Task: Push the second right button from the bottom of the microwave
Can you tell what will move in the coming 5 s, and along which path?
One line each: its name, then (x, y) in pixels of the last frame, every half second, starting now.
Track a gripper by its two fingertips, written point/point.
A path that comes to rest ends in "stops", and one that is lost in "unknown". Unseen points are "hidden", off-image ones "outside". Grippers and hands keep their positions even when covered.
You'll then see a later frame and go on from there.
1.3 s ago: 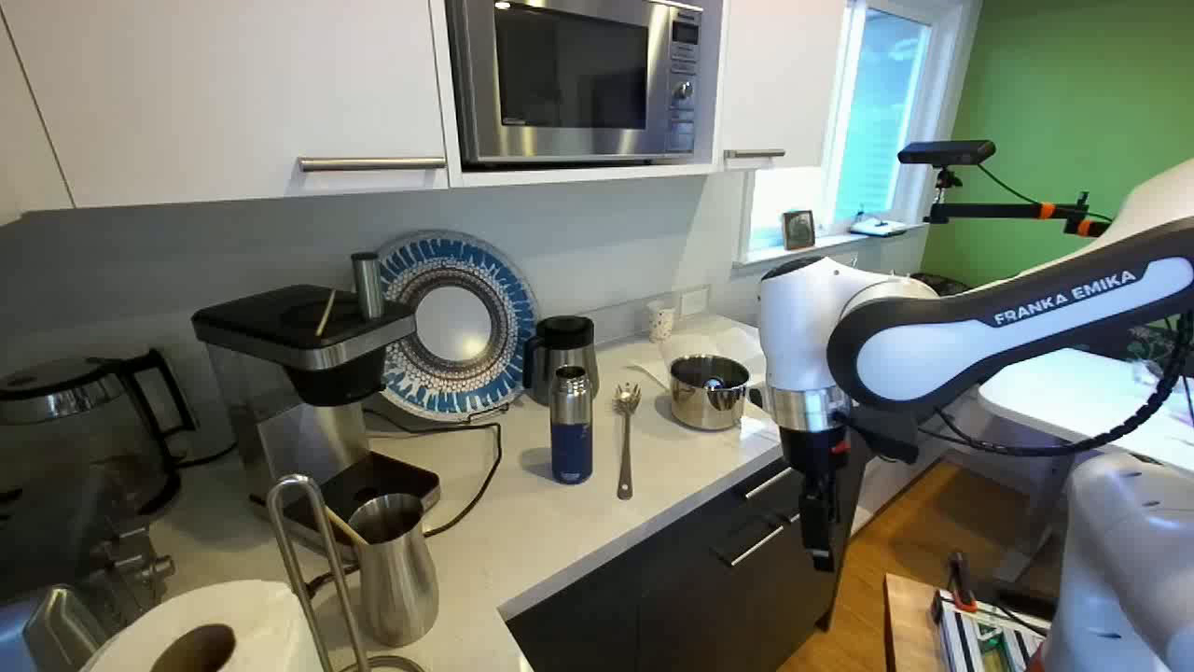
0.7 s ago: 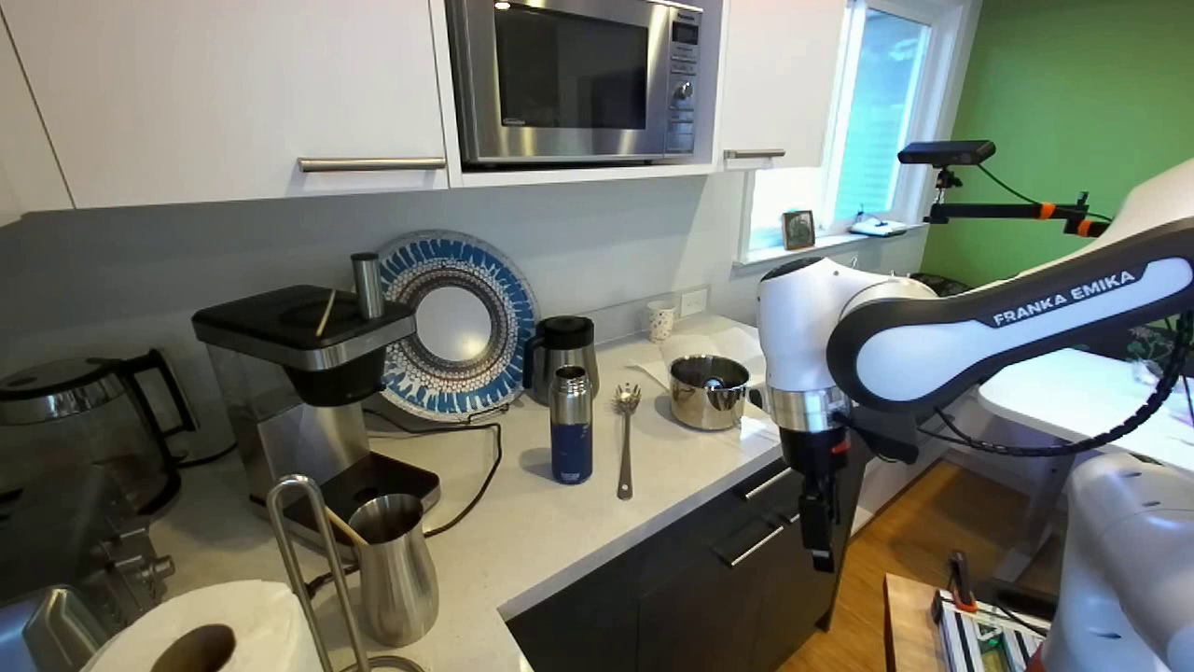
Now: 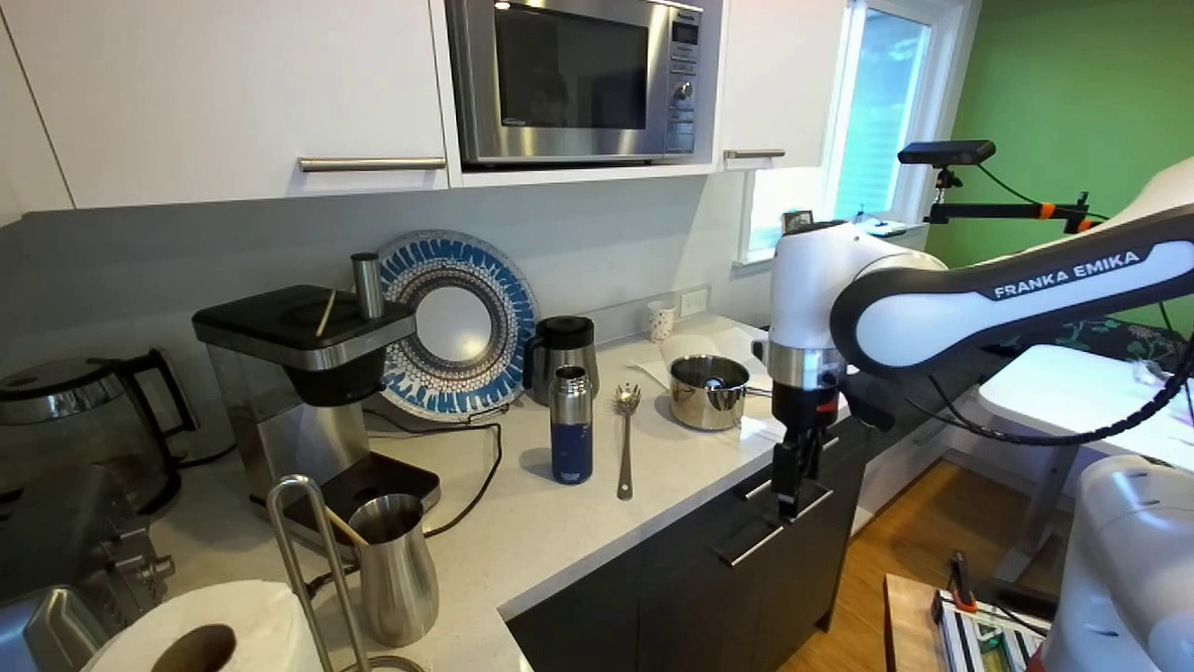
gripper: (809, 480)/(791, 516) (808, 367)/(777, 386) (805, 310)/(769, 321) (805, 310)/(768, 320) (787, 255)/(750, 257) (792, 184)/(753, 181) (784, 137)/(746, 131) (782, 135)/(744, 129) (757, 113)/(733, 110) (719, 114)/(716, 114) (701, 117)/(700, 117)

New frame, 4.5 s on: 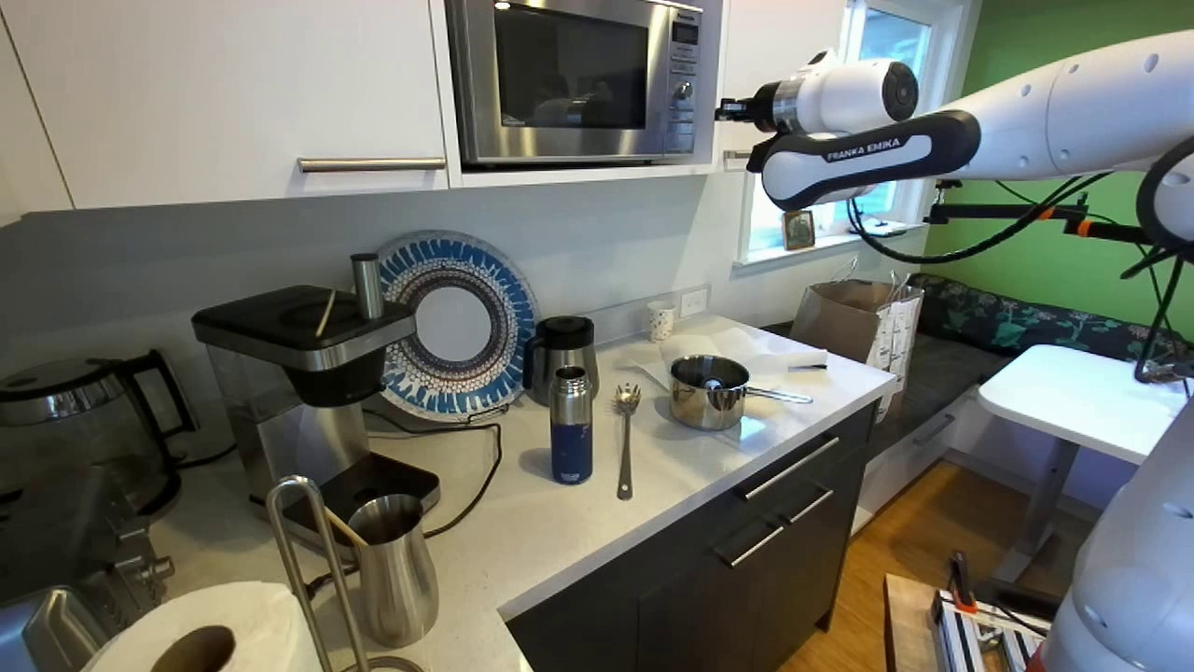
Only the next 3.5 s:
gripper: (717, 115)/(716, 115) (700, 116)/(699, 116) (686, 121)/(686, 121) (686, 120)/(685, 120) (685, 120)/(685, 120) (683, 121)/(683, 121) (677, 129)/(677, 129) (715, 135)/(702, 134)

